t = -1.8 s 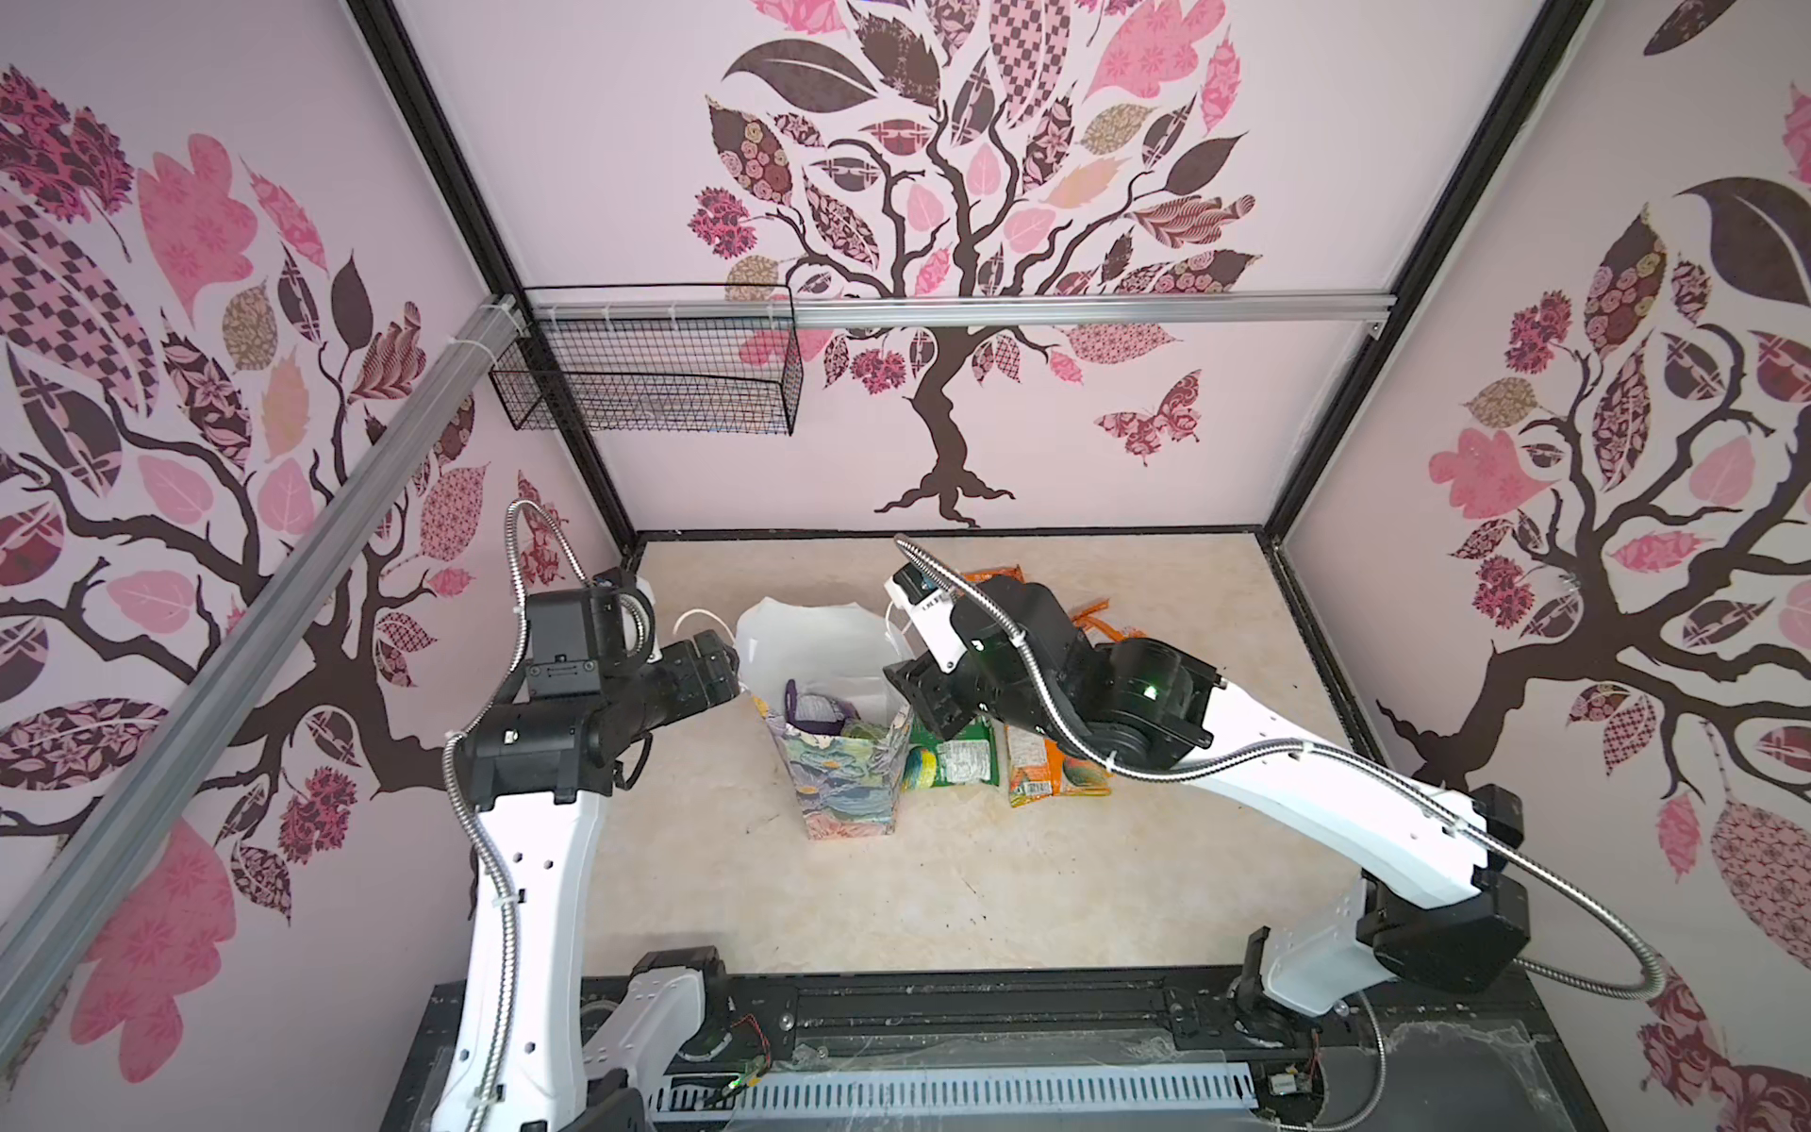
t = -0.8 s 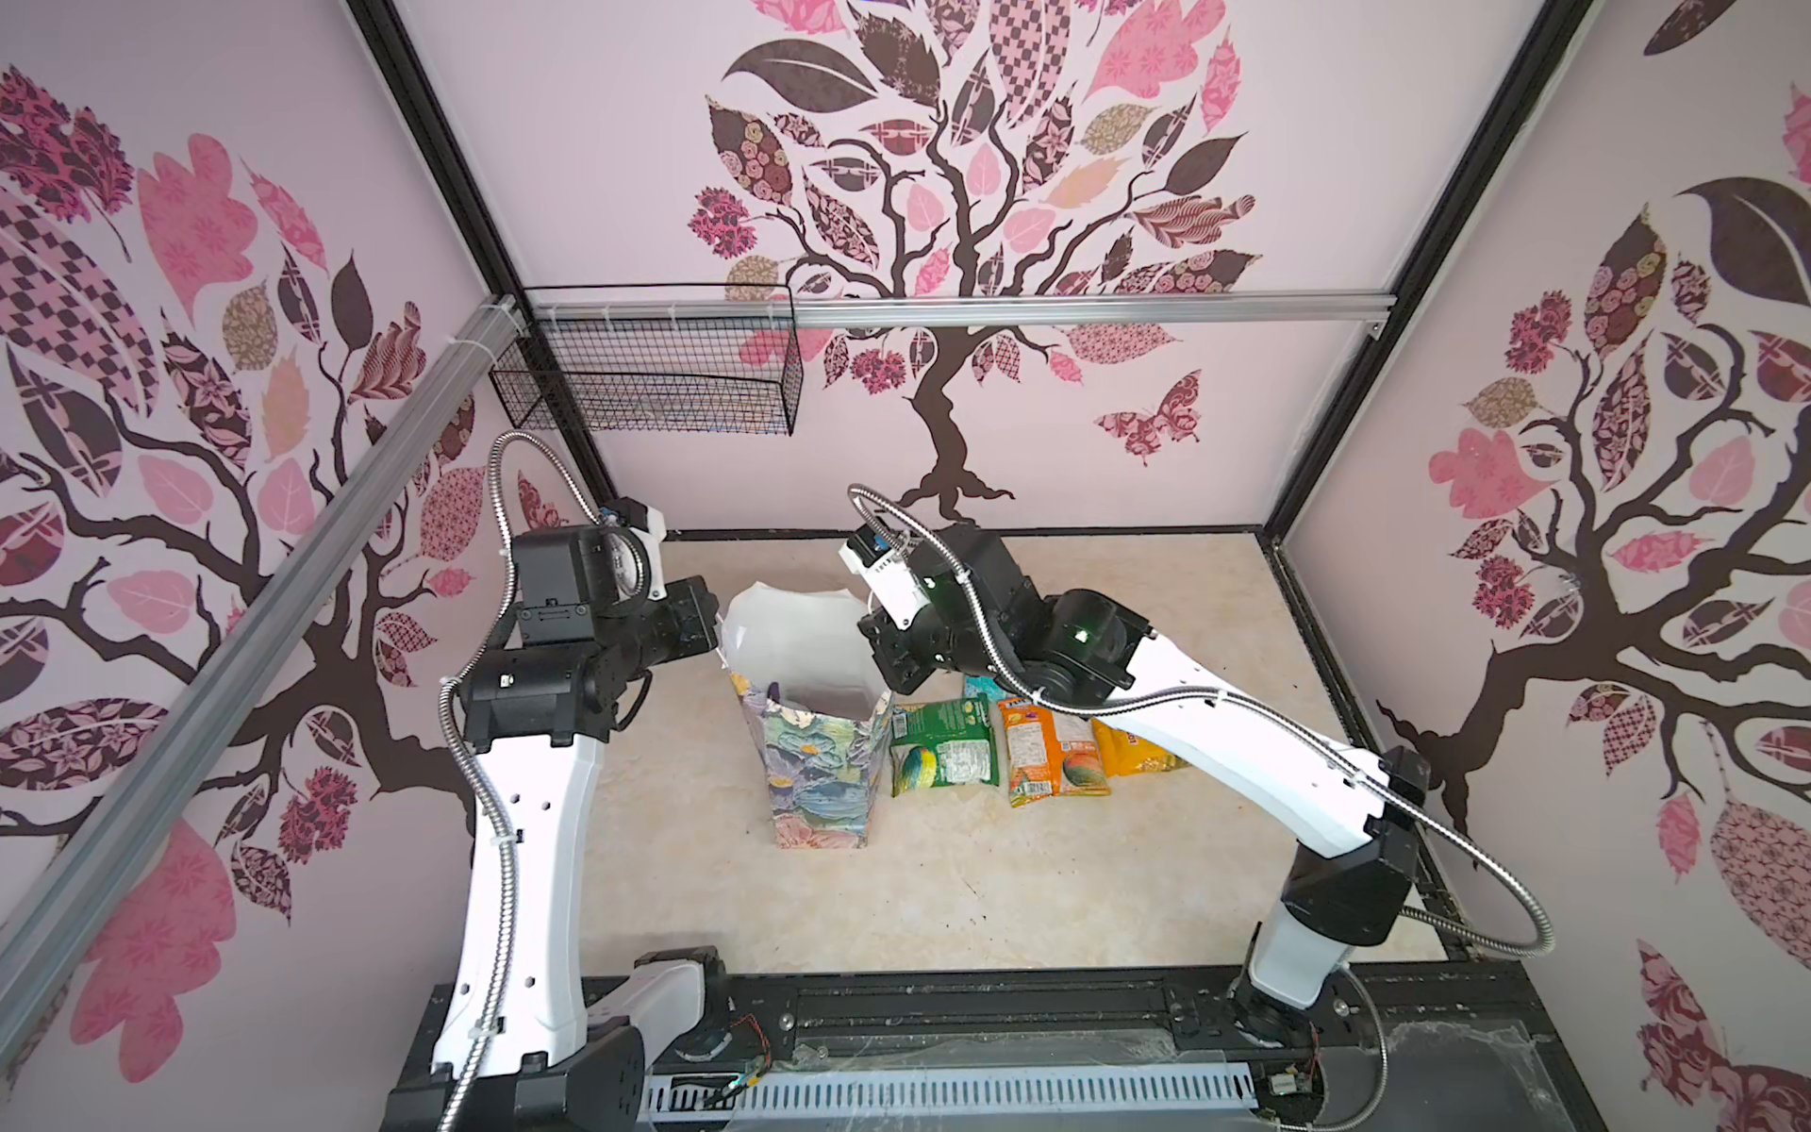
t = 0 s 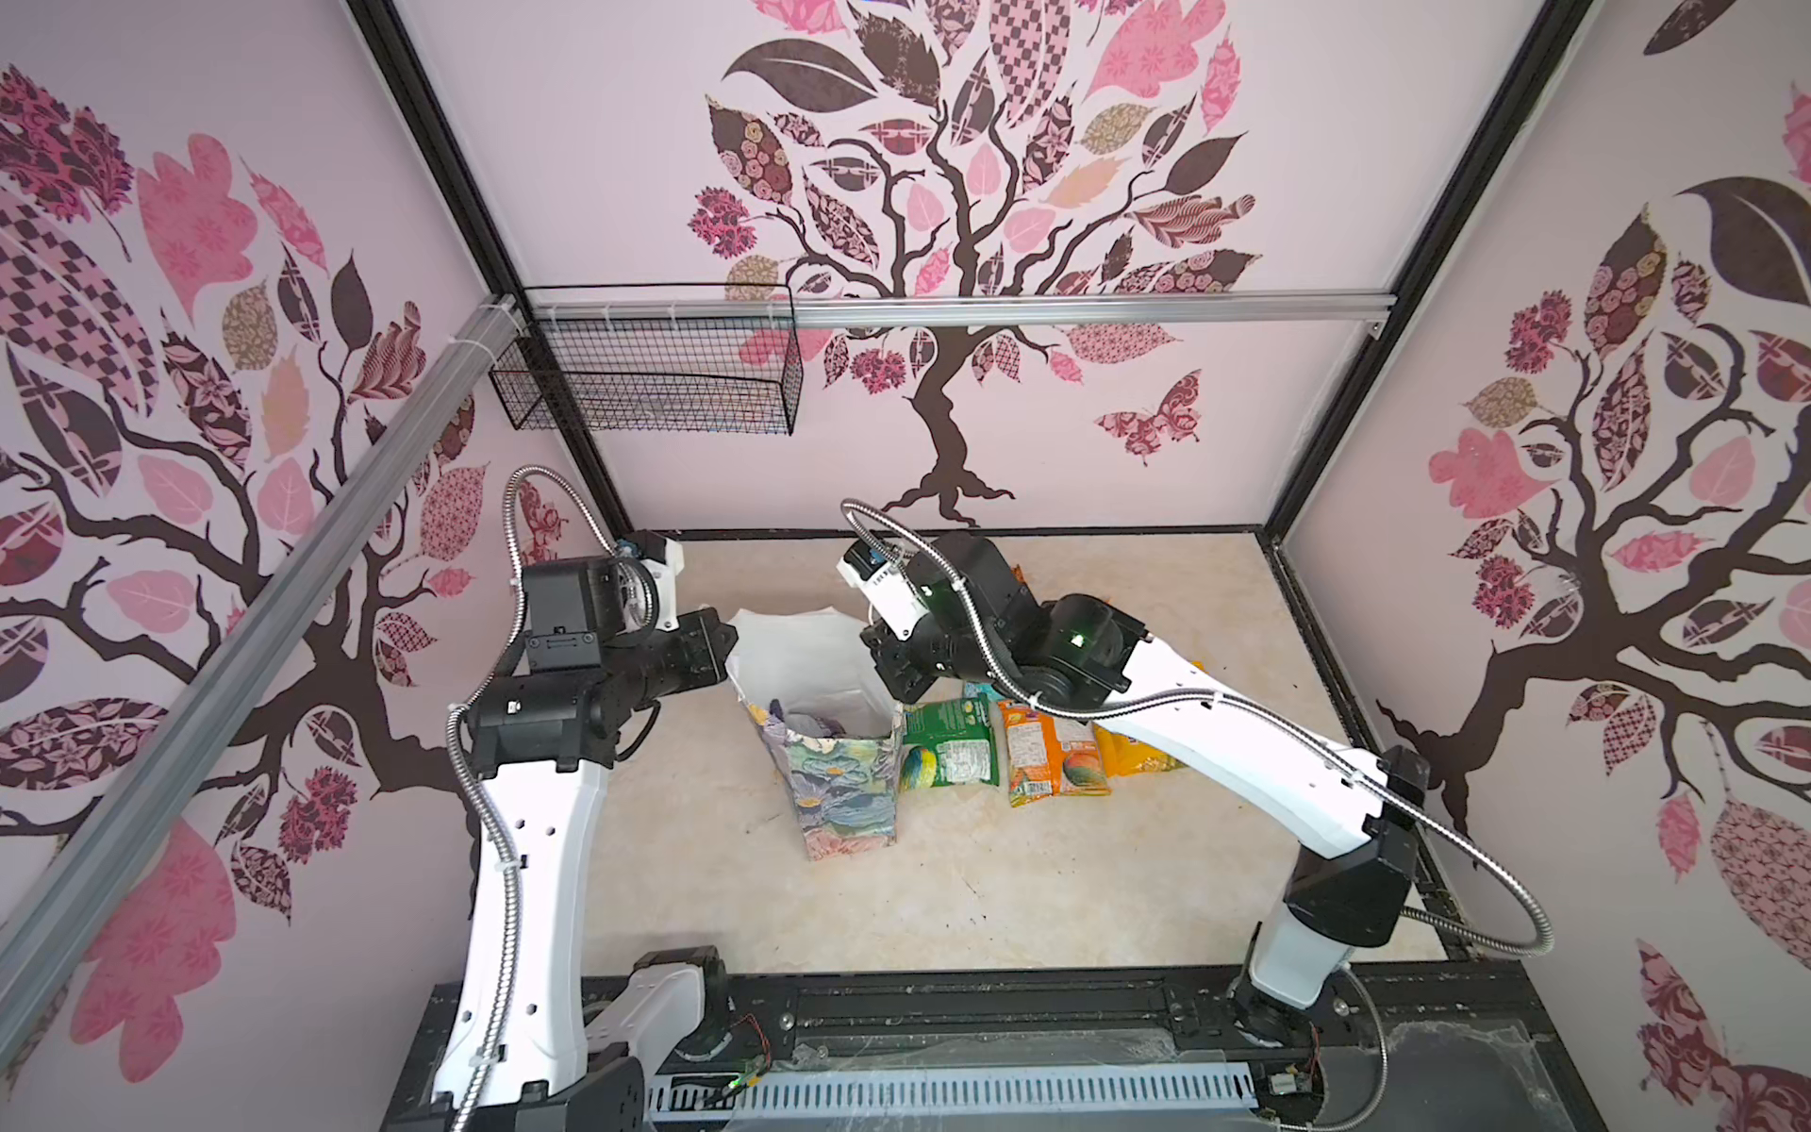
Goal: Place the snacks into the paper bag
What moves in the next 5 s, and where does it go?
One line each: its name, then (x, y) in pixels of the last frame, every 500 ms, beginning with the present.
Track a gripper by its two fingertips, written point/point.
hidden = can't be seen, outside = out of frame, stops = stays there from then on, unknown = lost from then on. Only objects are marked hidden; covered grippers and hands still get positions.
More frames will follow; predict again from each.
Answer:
left gripper: (733, 631)/(736, 642) (733, 640)/(736, 651) (739, 640)/(744, 662) (736, 674)/(756, 705) (741, 679)/(767, 699) (744, 688)/(767, 693) (750, 689)/(774, 695) stops
right gripper: (863, 634)/(869, 645) (874, 654)/(880, 665) (866, 662)/(877, 676) (914, 688)/(931, 713) (1064, 741)/(1070, 778) (1087, 770)/(1087, 801) (1077, 770)/(1080, 801) (1067, 770)/(1072, 801) (1075, 775)/(1087, 807) (1089, 772)/(1098, 805) (1096, 768)/(1101, 802)

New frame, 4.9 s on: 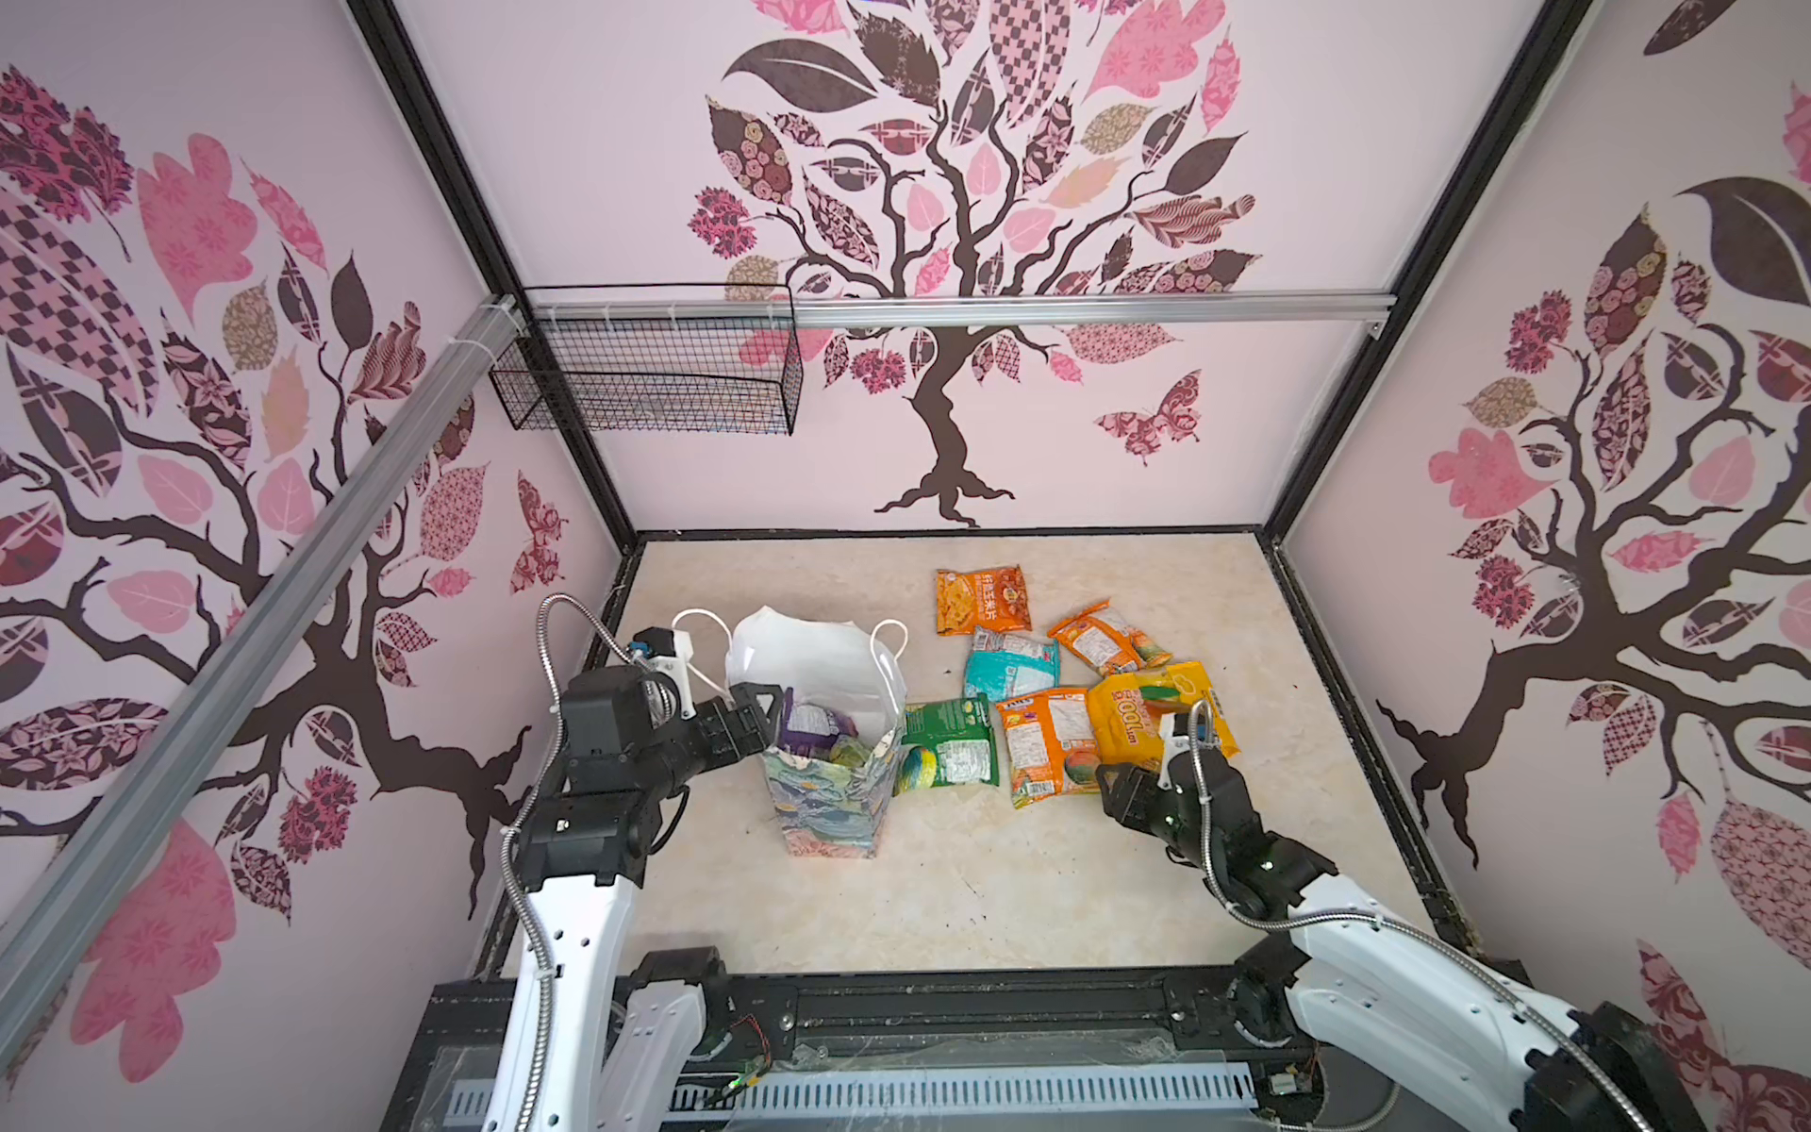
orange and white snack packet: (1053, 747) (1053, 747) (1049, 746) (1041, 744) (1040, 744) (1039, 744) (1038, 743) (1037, 741) (1036, 739) (1036, 727) (1033, 702)
right gripper: (1101, 770)/(1106, 804) (1076, 759)/(1082, 793) (1051, 763)/(1055, 794) (1027, 790)/(1024, 812) (1031, 786)/(1029, 805) (1034, 782)/(1034, 798) (1040, 777)/(1040, 791) (1048, 771)/(1048, 783) (1055, 764)/(1055, 776) (1061, 750)/(1061, 761) (1058, 722)/(1058, 733)

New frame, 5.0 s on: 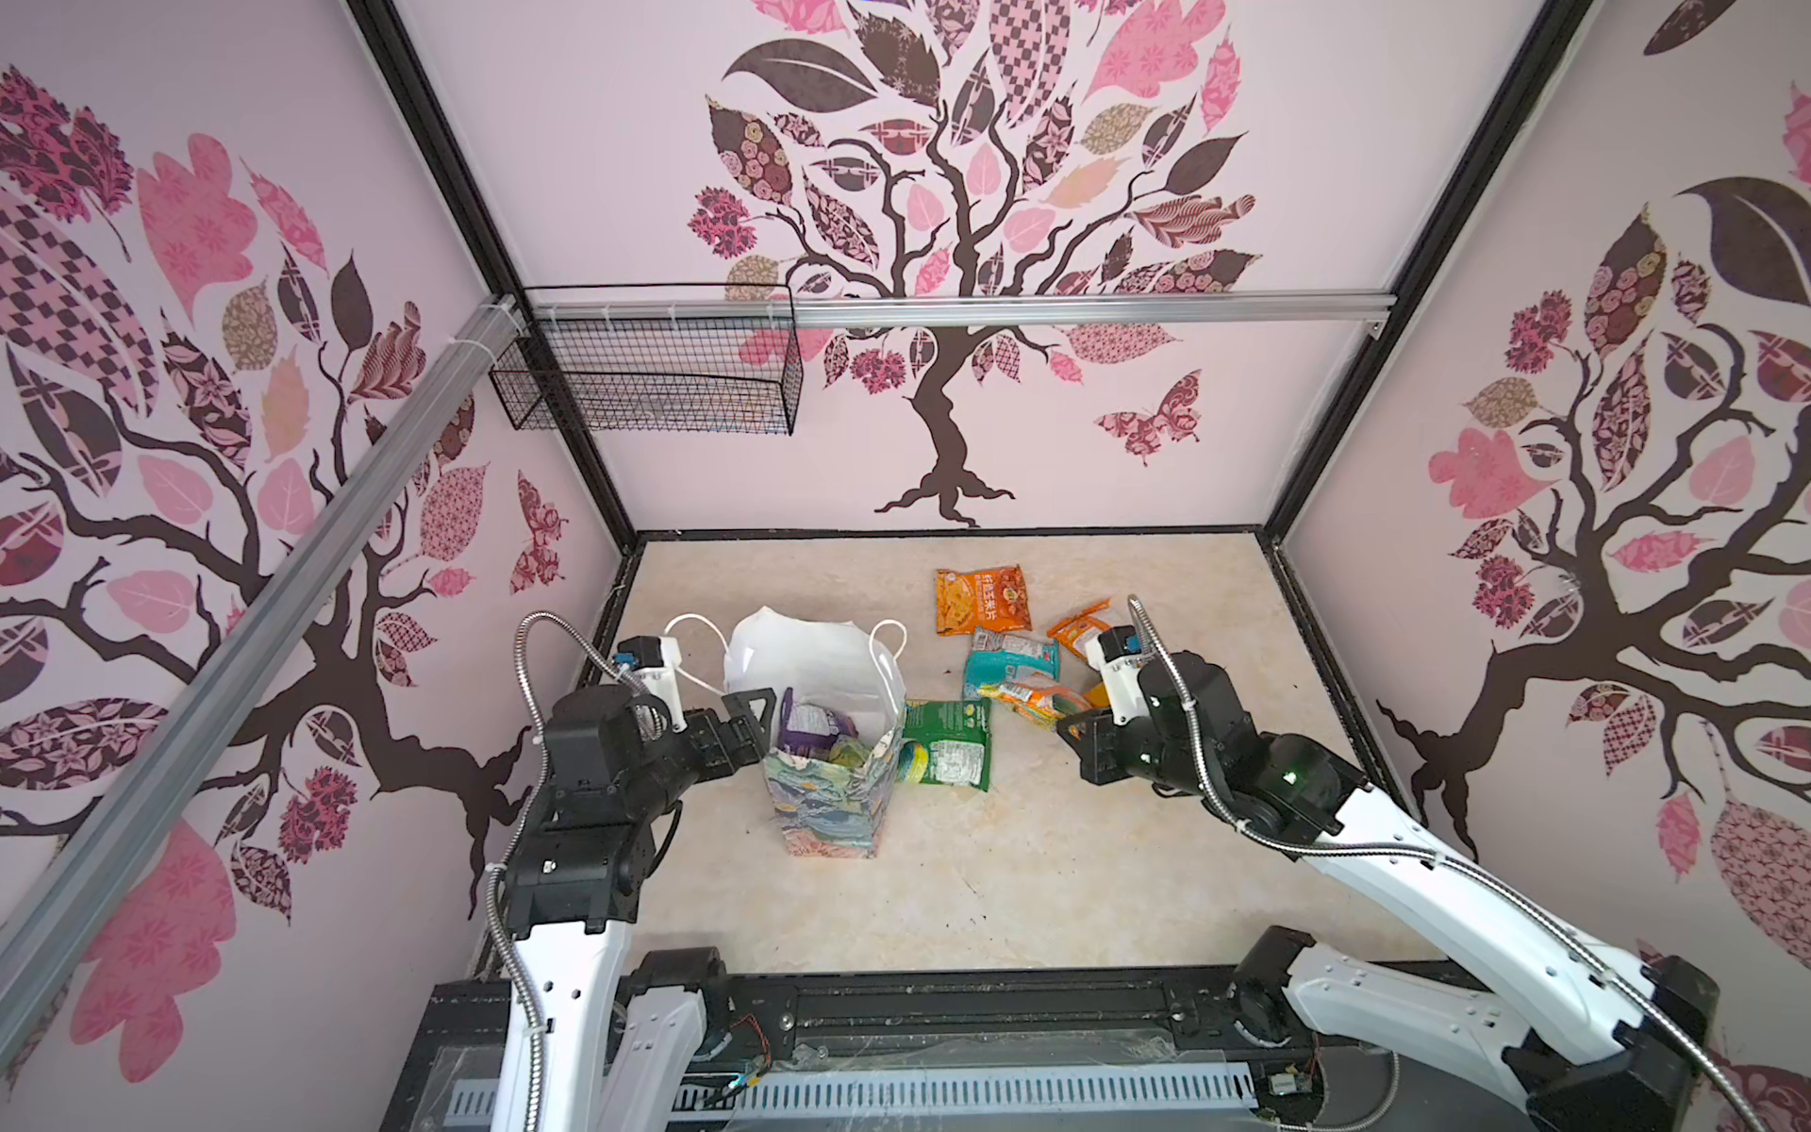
orange and white snack packet: (1033, 702) (1017, 652) (983, 597) (892, 560) (795, 585) (753, 640) (758, 676) (779, 671) (786, 666) (789, 672) (795, 679)
right gripper: (1058, 722)/(1058, 733) (1044, 670)/(1044, 682) (1012, 616)/(1012, 627) (928, 580)/(928, 591) (837, 599)/(837, 610) (793, 646)/(793, 657) (786, 680)/(787, 692) (803, 680)/(805, 692) (813, 677)/(816, 688) (819, 683)/(821, 694) (823, 687)/(828, 700)

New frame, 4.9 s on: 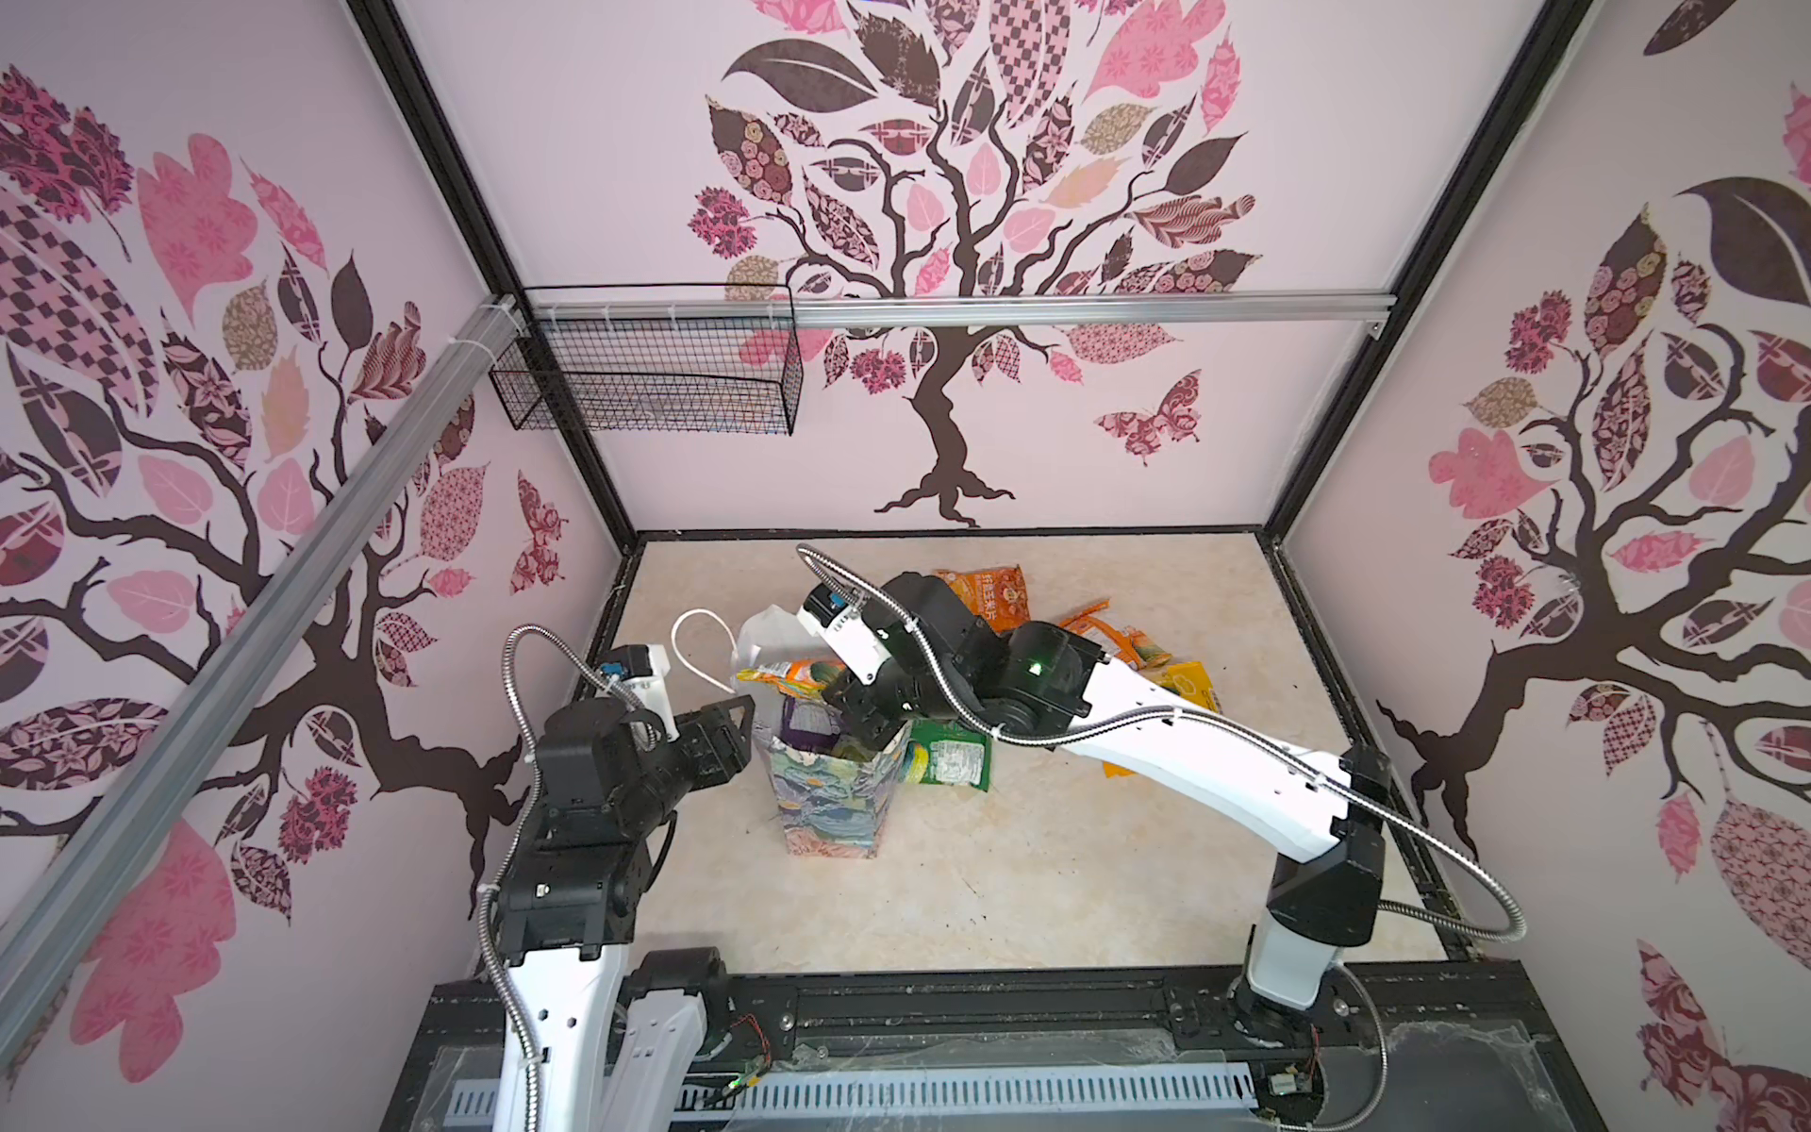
orange and white snack packet: (792, 676) (805, 689) (817, 701) (829, 713) stops
left gripper: (736, 702)/(753, 707) (733, 700)/(751, 705) (730, 698)/(749, 702) (727, 696)/(747, 699) (730, 662)/(750, 664) (734, 633)/(754, 637) stops
right gripper: (823, 688)/(826, 699) (823, 685)/(834, 705) (823, 682)/(841, 710) (823, 679)/(849, 716) (934, 715)/(951, 751) (1013, 746)/(1026, 779) (995, 755)/(1003, 785) (992, 761)/(990, 788) (987, 759)/(985, 783) stops

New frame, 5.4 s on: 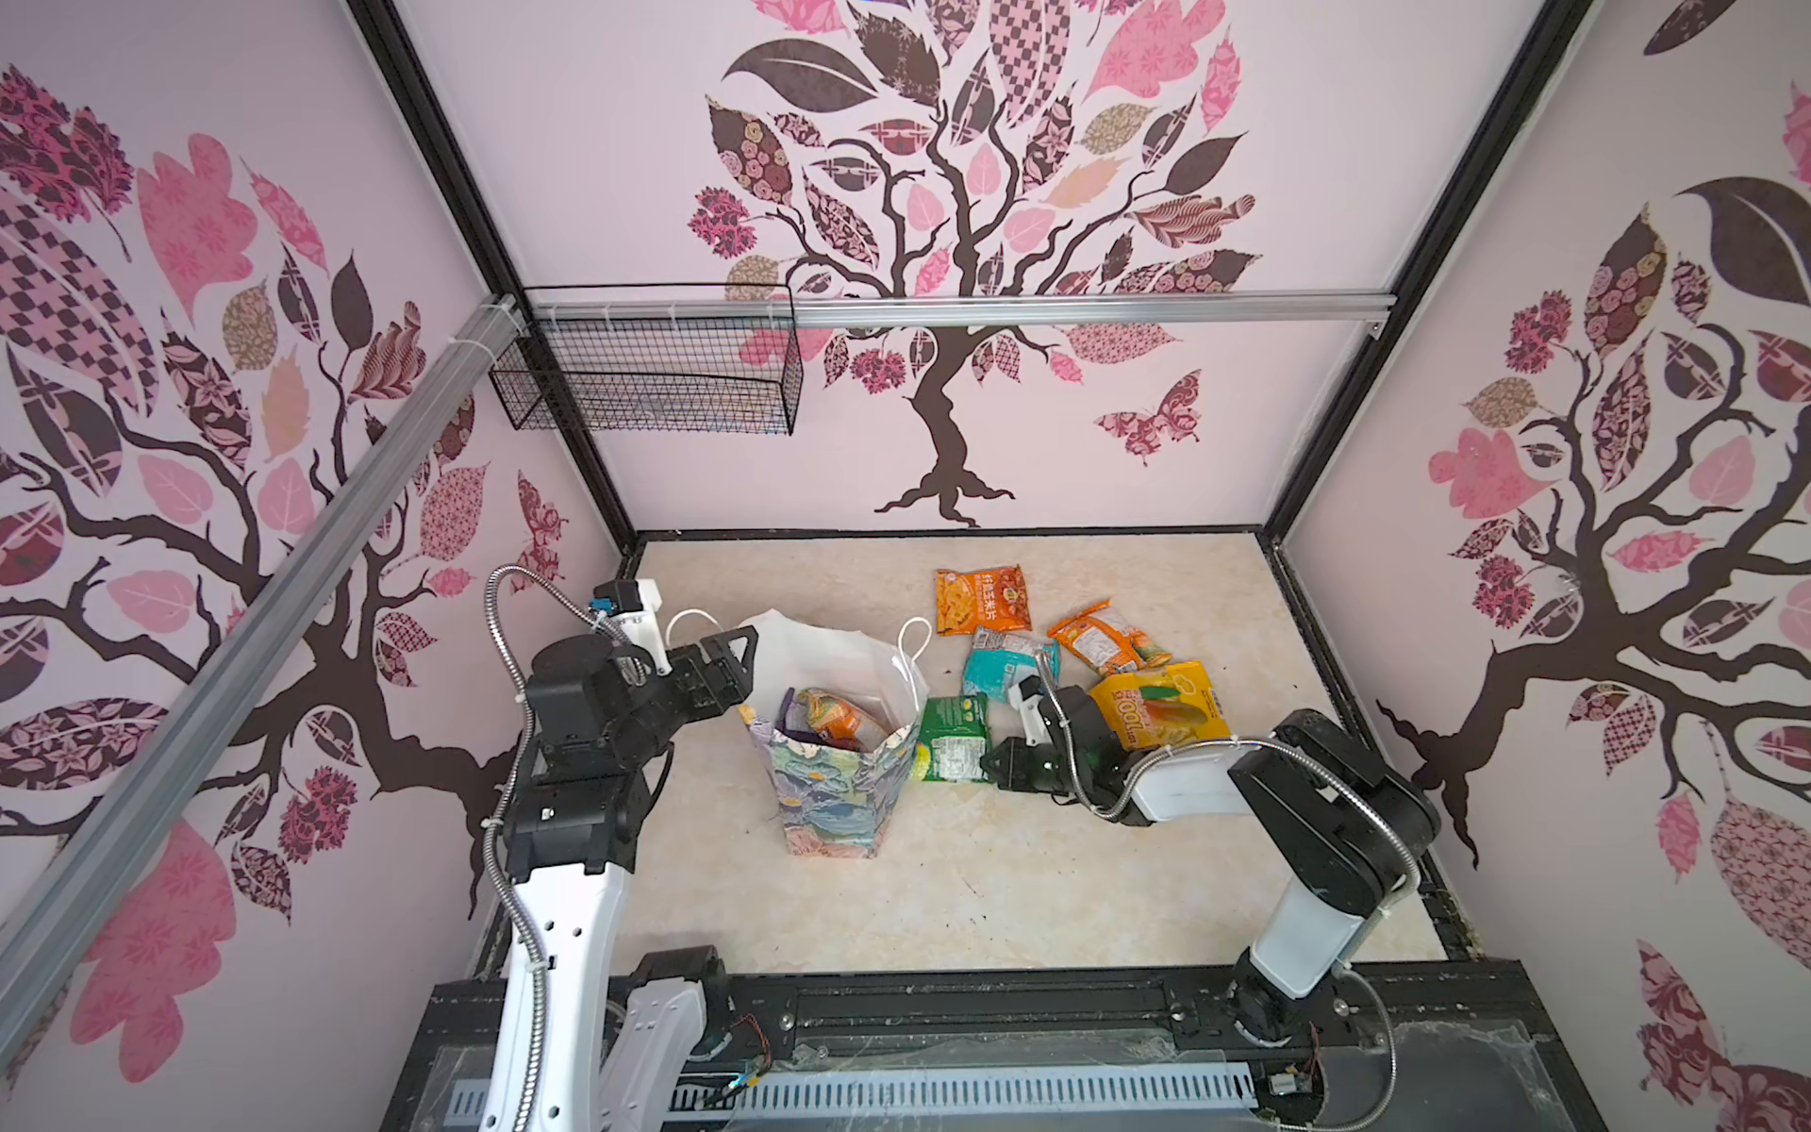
green snack packet: (942, 741) (949, 741) (961, 734) (984, 735) (1011, 744) (1017, 732) (1003, 694) (976, 653) (944, 615) (850, 634) (821, 640)
right gripper: (982, 758)/(982, 770) (989, 756)/(989, 767) (995, 745)/(995, 757) (1006, 734)/(1006, 745) (1019, 729)/(1019, 740) (1024, 716)/(1024, 728) (1011, 675)/(1011, 687) (989, 626)/(989, 637) (961, 581)/(961, 593) (855, 598)/(855, 609) (821, 606)/(821, 617)

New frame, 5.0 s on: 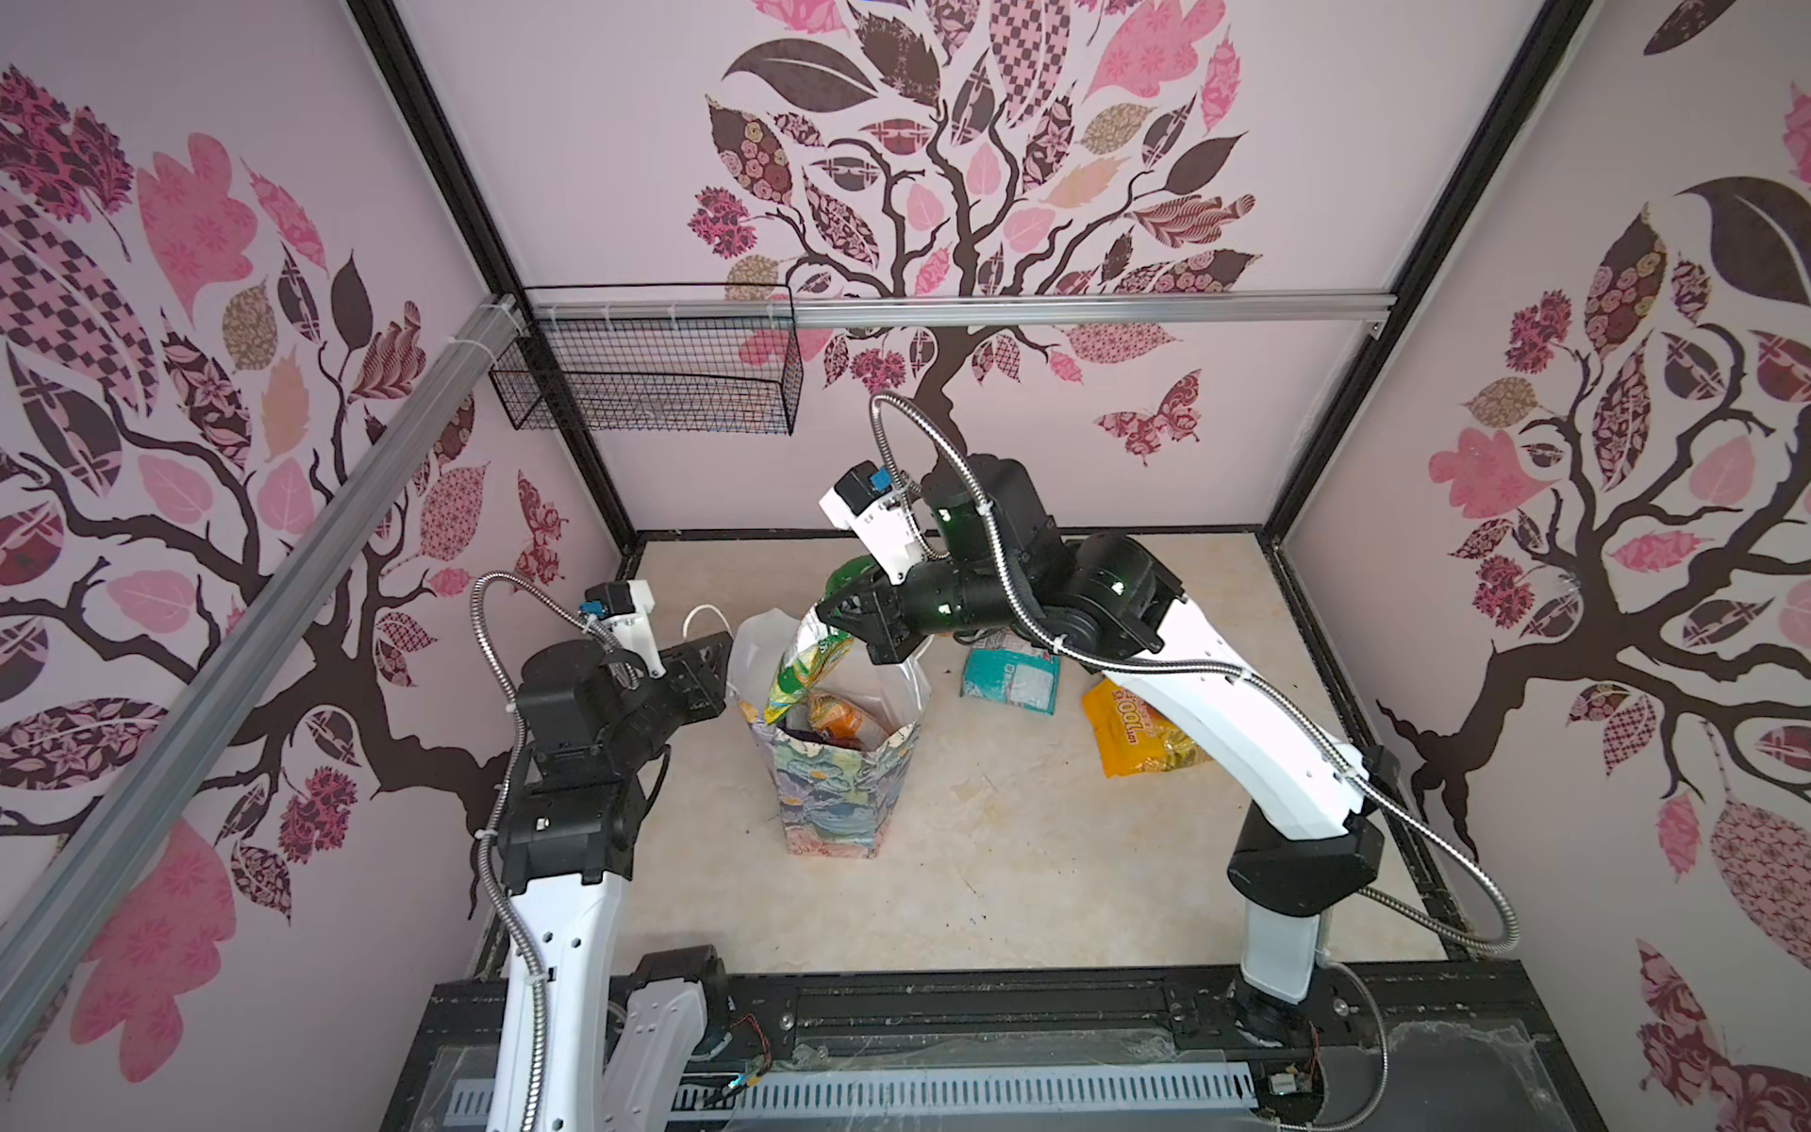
green snack packet: (821, 640) (823, 645) (832, 658) (847, 677) (851, 711) hidden hidden (867, 735) stops
right gripper: (821, 606)/(821, 617) (823, 611)/(824, 623) (832, 623)/(836, 634) (849, 640)/(855, 649) (845, 683)/(852, 692) (831, 709)/(843, 720) (808, 729)/(827, 743) (802, 716)/(827, 734) (805, 694)/(831, 718) (807, 675)/(836, 709) (866, 657)/(897, 702)

